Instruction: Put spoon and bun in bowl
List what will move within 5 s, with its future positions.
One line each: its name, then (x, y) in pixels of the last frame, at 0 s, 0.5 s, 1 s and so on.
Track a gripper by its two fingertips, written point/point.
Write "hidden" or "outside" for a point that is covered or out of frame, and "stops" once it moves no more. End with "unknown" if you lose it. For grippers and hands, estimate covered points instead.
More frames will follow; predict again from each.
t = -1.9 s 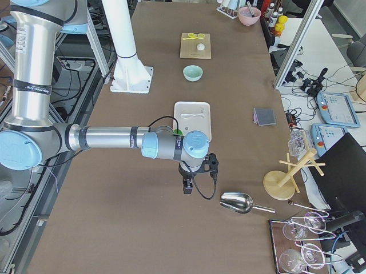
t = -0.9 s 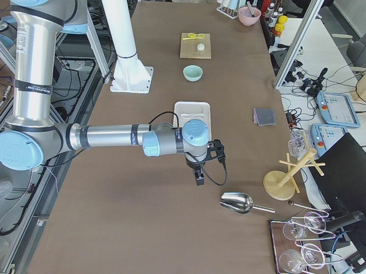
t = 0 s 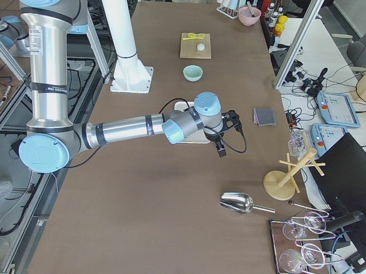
white spoon: hidden hidden hidden (191, 116) (191, 116) (192, 103) (192, 88) (193, 77) (193, 72) (194, 74) (195, 76)
robot's left gripper: outside (214, 5)/(209, 8) (213, 9)/(209, 13) (214, 9)/(209, 13) (214, 9)/(209, 13) (214, 9)/(209, 13) (214, 9)/(209, 13) (214, 10)/(209, 13) (213, 10)/(209, 13) (213, 10)/(209, 13) (211, 20)/(207, 23)
robot's right gripper: (214, 137)/(221, 154) (211, 120)/(215, 134) (201, 110)/(204, 121) (196, 111)/(199, 120) (194, 114)/(196, 120) (195, 114)/(196, 114) (198, 96)/(198, 96) (195, 76)/(194, 76) (195, 72)/(194, 73) (198, 69)/(193, 73) (208, 66)/(202, 75)

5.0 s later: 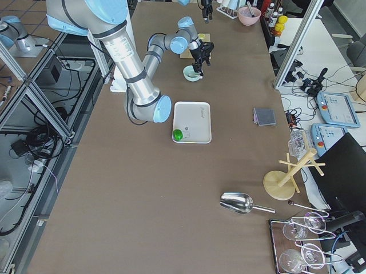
white round bun: hidden hidden (201, 47) (200, 50) (199, 55) (197, 60) (194, 66) (191, 71) stops
robot's left gripper: (211, 20)/(207, 24) (205, 35)/(201, 40) (203, 42)/(200, 46) (203, 44)/(203, 45) (204, 50)/(204, 51) (199, 59)/(198, 59) (195, 63)/(194, 63) (199, 54)/(196, 59) (213, 28)/(208, 34) outside/(212, 3) outside
robot's right gripper: (209, 66)/(202, 76) (216, 76)/(214, 87) (219, 89)/(222, 101) (221, 101)/(226, 115) (216, 126)/(224, 142) (207, 142)/(215, 159) (205, 147)/(212, 164) (197, 157)/(202, 175) (189, 164)/(192, 183) (187, 165)/(190, 184) (187, 167)/(189, 186)

